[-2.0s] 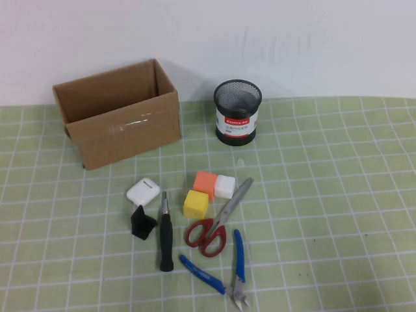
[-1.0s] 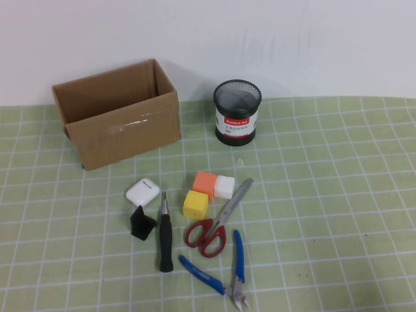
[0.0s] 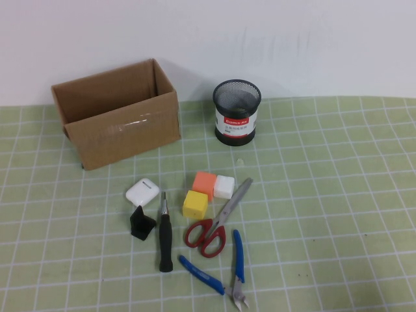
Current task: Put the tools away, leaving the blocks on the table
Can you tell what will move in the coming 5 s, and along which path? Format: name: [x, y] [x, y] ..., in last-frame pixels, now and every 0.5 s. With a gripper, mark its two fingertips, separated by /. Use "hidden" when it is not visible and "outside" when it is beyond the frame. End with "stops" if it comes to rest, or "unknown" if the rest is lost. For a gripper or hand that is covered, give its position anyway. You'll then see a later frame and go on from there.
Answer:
black screwdriver: [166, 234] [166, 234] [166, 234] [166, 234] [166, 234] [166, 234] [166, 234] [166, 234] [164, 232] [192, 161] [221, 90]
robot's left gripper: outside outside [133, 243]/[133, 243] [186, 241]/[186, 241] [179, 236]/[200, 244] [155, 233]/[177, 237] [159, 234]/[179, 237] [161, 234]/[180, 237] [162, 230]/[172, 233] [200, 157]/[211, 162] [227, 78]/[238, 82]

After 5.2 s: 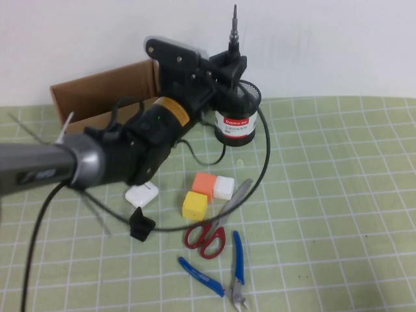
black screwdriver: [233, 62] [233, 79] [233, 99] [231, 108] [229, 109] [229, 109] [229, 109] stops
blue-handled pliers: [223, 273] [223, 273] [223, 273] [223, 273] [223, 273] [223, 273] [224, 277] [225, 281] [213, 116] [91, 42] [102, 56]
robot's left gripper: [232, 57]/[242, 61] [232, 71]/[241, 74] [228, 78]/[245, 85] [218, 103]/[219, 104] [183, 258]/[184, 258] [211, 257]/[205, 277] [209, 275]/[200, 293] [211, 287]/[210, 291] [214, 128]/[218, 131] [112, 55]/[116, 54] [124, 73]/[128, 72]

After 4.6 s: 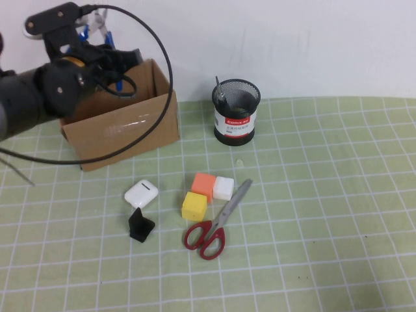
black screwdriver: [227, 108] [226, 107] [225, 107] [225, 106] [225, 106] [228, 104] [239, 99] stops
blue-handled pliers: [96, 47] [104, 59] [117, 68] [122, 98] stops
robot's left gripper: [115, 58]/[120, 57] [126, 76]/[129, 74] [129, 76]/[136, 75] [132, 71]/[148, 68] [131, 88]/[131, 89] [80, 183]/[81, 183] [57, 171]/[57, 171] outside outside stops

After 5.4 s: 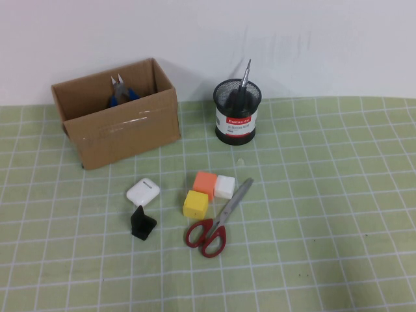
red-handled scissors: [218, 222] [218, 222] [218, 222] [218, 222] [218, 222] [218, 222] [218, 222] [217, 221] [218, 222] [228, 226] [239, 231]
robot's right gripper: outside outside [340, 196]/[340, 196] [229, 190]/[229, 190] [237, 199]/[251, 197] [224, 209]/[242, 209] [221, 213]/[239, 213] [213, 210]/[230, 212] [220, 215]/[232, 215] [228, 222]/[236, 221] [241, 226]/[248, 224]

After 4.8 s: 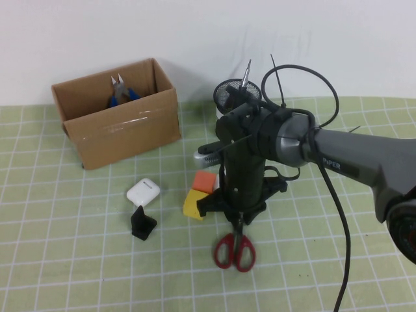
red-handled scissors: [239, 231] [241, 231] [243, 232] [238, 217] [206, 142] [174, 67] [145, 55] [128, 59] [119, 78] [109, 108] [110, 123]
robot's right gripper: [239, 225]/[246, 223] [239, 225]/[253, 223] [232, 216]/[246, 215] [241, 220]/[245, 220] [256, 169]/[260, 168] [165, 43]/[168, 39] [119, 5]/[122, 1] [118, 46]/[120, 42] [103, 21]/[105, 17] [95, 33]/[104, 16] outside

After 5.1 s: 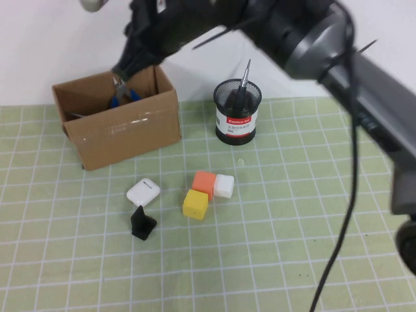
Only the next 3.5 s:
robot's right gripper: outside outside outside [385, 7]/[385, 7] outside outside outside outside

